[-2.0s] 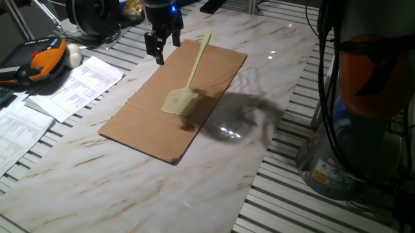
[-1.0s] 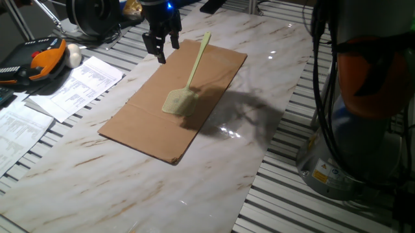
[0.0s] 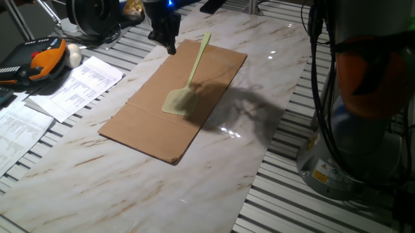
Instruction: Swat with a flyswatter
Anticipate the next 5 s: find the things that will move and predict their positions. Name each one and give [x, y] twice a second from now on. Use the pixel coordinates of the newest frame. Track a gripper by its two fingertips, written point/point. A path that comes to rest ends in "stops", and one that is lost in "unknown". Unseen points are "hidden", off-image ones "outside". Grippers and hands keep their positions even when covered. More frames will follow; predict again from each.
gripper: [172, 52]/[172, 52] [175, 50]/[175, 50] [181, 47]/[181, 47] [177, 50]/[177, 50] [177, 50]/[177, 50] [177, 50]/[177, 50] [177, 50]/[177, 50] [178, 49]/[178, 49] [178, 51]/[180, 49] [183, 53]/[185, 52] [183, 54]/[191, 52]

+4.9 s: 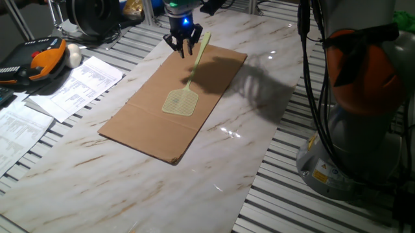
green flyswatter: [187, 87] [187, 87] [187, 87] [187, 87] [187, 87] [187, 87] [187, 87] [187, 87] [188, 87] [192, 85] [191, 79]
gripper: [183, 55]/[189, 52] [186, 54]/[194, 52] [192, 53]/[200, 52] [193, 52]/[201, 51] [189, 55]/[201, 54] [188, 58]/[200, 58] [190, 61]/[203, 61] [190, 62]/[202, 62] [191, 63]/[202, 63] [195, 63]/[198, 63] [191, 55]/[194, 55]

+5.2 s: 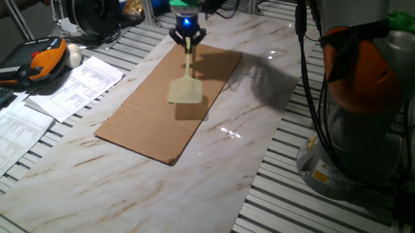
green flyswatter: [187, 75] [174, 70] [172, 73] [172, 77] [174, 82] [174, 87] [176, 88] [173, 83] [171, 78] [172, 84] [175, 101]
gripper: [185, 50]/[188, 50] [179, 43]/[182, 43] [177, 43]/[180, 43] [176, 47]/[179, 47] [176, 50]/[179, 50] [177, 53]/[180, 53] [178, 54]/[181, 55] [177, 50]/[180, 50] [174, 52]/[178, 52] [173, 55]/[176, 55] [170, 57]/[177, 58]

